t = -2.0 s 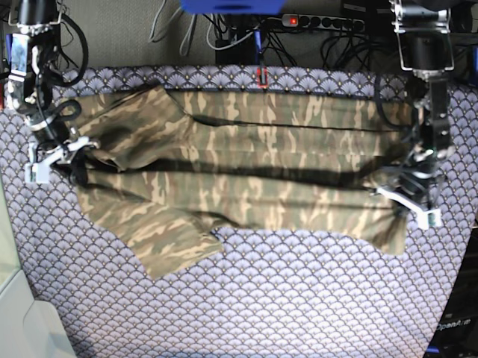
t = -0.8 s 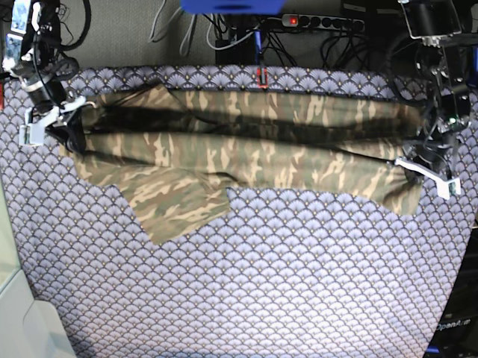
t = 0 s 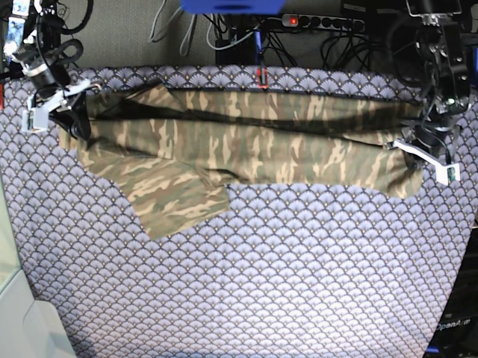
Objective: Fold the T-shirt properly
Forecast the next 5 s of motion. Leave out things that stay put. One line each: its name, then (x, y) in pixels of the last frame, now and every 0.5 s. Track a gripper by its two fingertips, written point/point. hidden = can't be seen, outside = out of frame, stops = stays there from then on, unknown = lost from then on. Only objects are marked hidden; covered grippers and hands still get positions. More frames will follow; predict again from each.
camouflage T-shirt: (231, 146) (230, 139) stops
robot's left gripper: (408, 167)/(406, 167) (423, 166)/(421, 166) (419, 154)/(418, 155) (423, 149)/(414, 151) (429, 138)/(412, 143) (435, 122)/(419, 127) (435, 127)/(419, 132) (436, 134)/(420, 139) stops
robot's right gripper: (88, 138)/(86, 138) (81, 135)/(79, 135) (87, 126)/(85, 127) (89, 122)/(87, 122) (94, 121)/(82, 123) (93, 120)/(81, 122) (61, 107)/(51, 105) (68, 146)/(56, 148) (127, 193)/(117, 197) (149, 197)/(139, 200) (159, 207)/(148, 210)

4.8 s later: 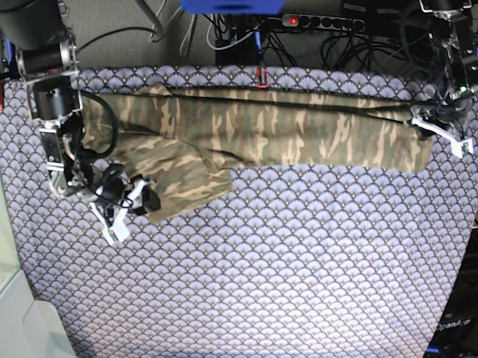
camouflage T-shirt: (230, 136) (230, 136) (230, 136) (230, 136) (233, 134) (238, 131) (238, 128) (234, 125) (230, 128) (230, 132) (230, 133)
robot's right gripper: (159, 203)/(148, 207) (156, 212)/(146, 216) (154, 212)/(143, 215) (158, 198)/(156, 199) (167, 184)/(166, 185) (155, 168)/(154, 169) (147, 135)/(146, 136) (119, 136)/(118, 137) (117, 140)/(116, 141) (120, 209)/(120, 209) (156, 189)/(156, 190)

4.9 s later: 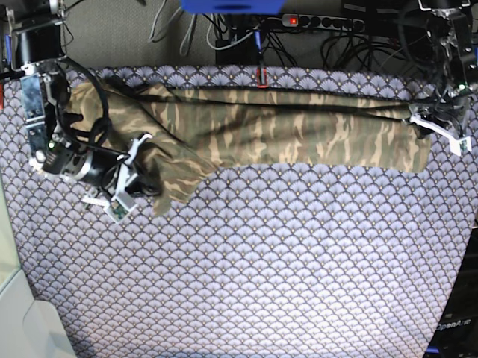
camouflage T-shirt: (230, 133) (231, 129) (232, 125) (230, 122) (229, 120) stops
robot's left gripper: (432, 131)/(417, 136) (433, 132)/(417, 137) (433, 133)/(418, 138) (433, 133)/(418, 138) (433, 133)/(417, 138) (433, 133)/(417, 138) (433, 133)/(417, 139) (435, 145)/(419, 151) stops
robot's right gripper: (158, 190)/(157, 190) (132, 167)/(131, 168) (122, 144)/(121, 144) (107, 131)/(106, 132) (106, 123)/(105, 123) (112, 108)/(106, 109) (76, 118)/(61, 118) (88, 83)/(76, 80) (107, 51)/(97, 46) (113, 55)/(103, 50) (122, 64)/(111, 60)

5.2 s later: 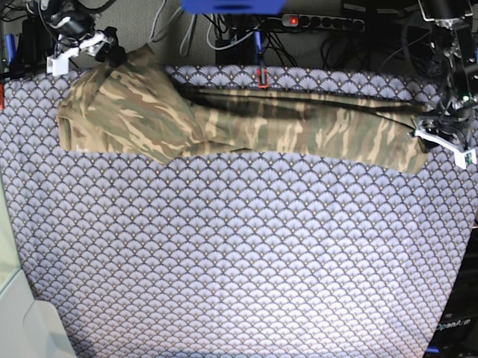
camouflage T-shirt: (228, 119) (228, 119) (228, 119) (228, 119) (228, 119) (229, 120) (232, 122) (234, 123) (236, 124) stops
robot's right gripper: (121, 65)/(111, 61) (113, 60)/(104, 55) (117, 63)/(106, 59) (118, 67)/(109, 63) (119, 66)/(118, 65) (113, 71)/(112, 70) (99, 86)/(98, 86) (95, 123)/(94, 123) (105, 139)/(104, 138) (106, 136)/(106, 136) (98, 134)/(97, 133)

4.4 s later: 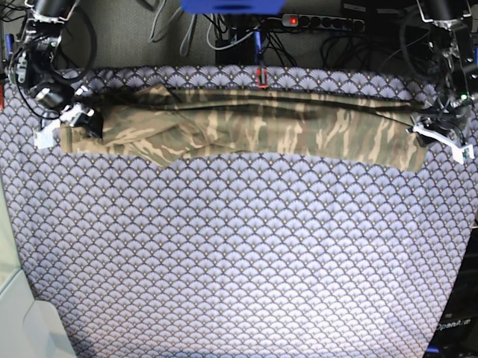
camouflage T-shirt: (238, 125) (238, 125) (238, 125) (238, 125) (238, 125) (238, 125) (213, 125) (204, 125) (196, 125) (190, 124) (188, 124)
robot's left gripper: (435, 138)/(419, 144) (435, 139)/(419, 145) (438, 153)/(409, 163) (451, 148)/(425, 162) (427, 144)/(402, 157) (411, 145)/(408, 147) (337, 169)/(333, 169) (282, 143)/(278, 143) (233, 155)/(229, 153) (230, 152)/(204, 144) (247, 148)/(221, 138)

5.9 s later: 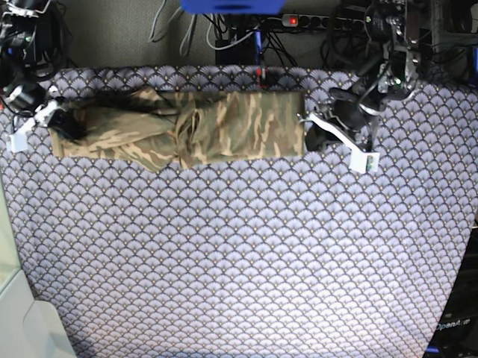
camouflage T-shirt: (183, 128) (183, 128) (183, 128) (183, 128) (183, 128) (181, 128) (181, 128) (184, 128) (200, 127) (236, 126) (252, 129)
robot's left gripper: (307, 148)/(306, 148) (308, 140)/(307, 140) (309, 140)/(308, 140) (307, 141)/(306, 141) (307, 145)/(306, 145) (308, 144)/(307, 145) (308, 146)/(307, 146) (308, 139)/(307, 139) stops
robot's right gripper: (76, 137)/(75, 137) (82, 133)/(80, 133) (73, 133)/(62, 131) (62, 147)/(48, 145) (64, 136)/(51, 136) (72, 141)/(60, 138) (79, 136)/(71, 136) (85, 141)/(83, 141) (112, 146)/(110, 148) (238, 112)/(236, 115) (262, 133)/(260, 135)

